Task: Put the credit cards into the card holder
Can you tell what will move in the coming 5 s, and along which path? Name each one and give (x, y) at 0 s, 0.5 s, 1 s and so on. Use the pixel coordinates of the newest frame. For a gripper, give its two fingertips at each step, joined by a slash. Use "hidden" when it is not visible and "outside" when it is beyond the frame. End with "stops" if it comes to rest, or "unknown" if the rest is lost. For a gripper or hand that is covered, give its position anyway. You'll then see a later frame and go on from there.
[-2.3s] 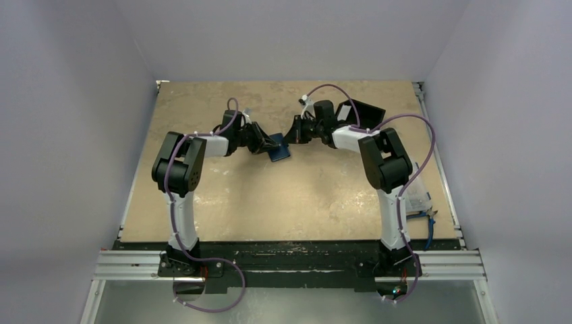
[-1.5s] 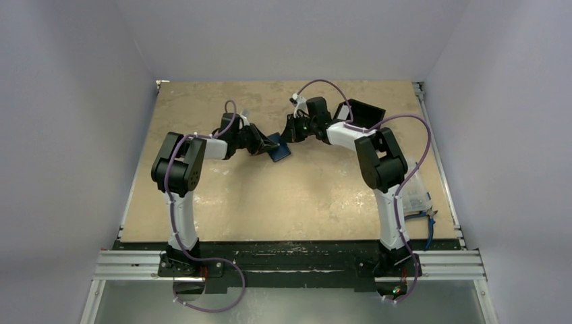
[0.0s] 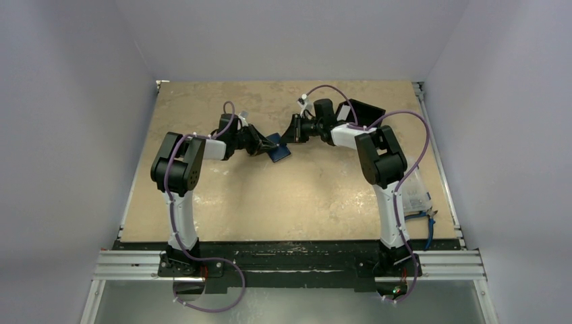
blue card holder: (278, 148) (278, 148) (277, 148) (277, 148) (277, 148) (275, 148) (273, 148) (273, 148) (272, 148) (269, 148) (265, 151)
robot's right gripper: (279, 142)/(280, 142) (279, 142)/(279, 142) (279, 142)/(279, 142) (279, 142)/(279, 142) (279, 142)/(279, 142) (277, 143)/(277, 143) (274, 144)/(274, 144) (272, 144)/(272, 144) (271, 148)/(272, 148) (270, 151)/(270, 151) (266, 152)/(267, 152)

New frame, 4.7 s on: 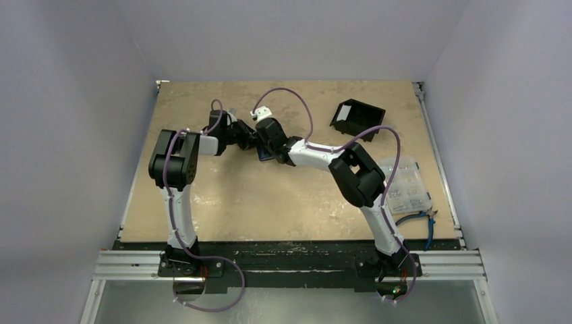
blue card holder: (267, 148) (264, 153) (260, 159) (261, 165) (262, 166) (262, 166) (260, 167) (257, 167) (257, 167) hidden hidden
robot's left gripper: (267, 139)/(267, 139) (264, 140)/(267, 136) (247, 148)/(251, 145) (253, 154)/(254, 154) stops
robot's right gripper: (267, 151)/(267, 151) (266, 153)/(266, 152) (259, 159)/(259, 159) (265, 164)/(265, 164) (266, 165)/(266, 165) (265, 165)/(265, 165) (259, 167)/(260, 167) (260, 167)/(260, 167) (259, 171)/(259, 170) stops

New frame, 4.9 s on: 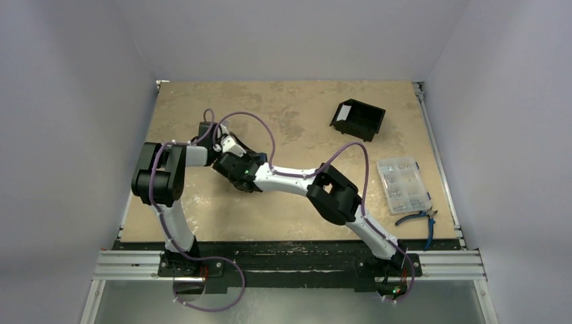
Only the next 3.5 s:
blue card holder: hidden (258, 168) (259, 169) (259, 169) (255, 164) (220, 147) (187, 145) (180, 147)
robot's left gripper: (257, 156)/(257, 156) (255, 154)/(256, 154) (249, 137)/(255, 133) (268, 164)/(269, 164) (263, 167)/(264, 167) (226, 145)/(227, 144) (189, 143)/(190, 142) (205, 104)/(215, 93)
robot's right gripper: (257, 173)/(257, 173) (253, 170)/(259, 165) (255, 153)/(268, 146) (295, 123)/(313, 116) (306, 138)/(325, 132) (325, 122)/(350, 114) (333, 125)/(360, 117) (368, 99)/(402, 96)

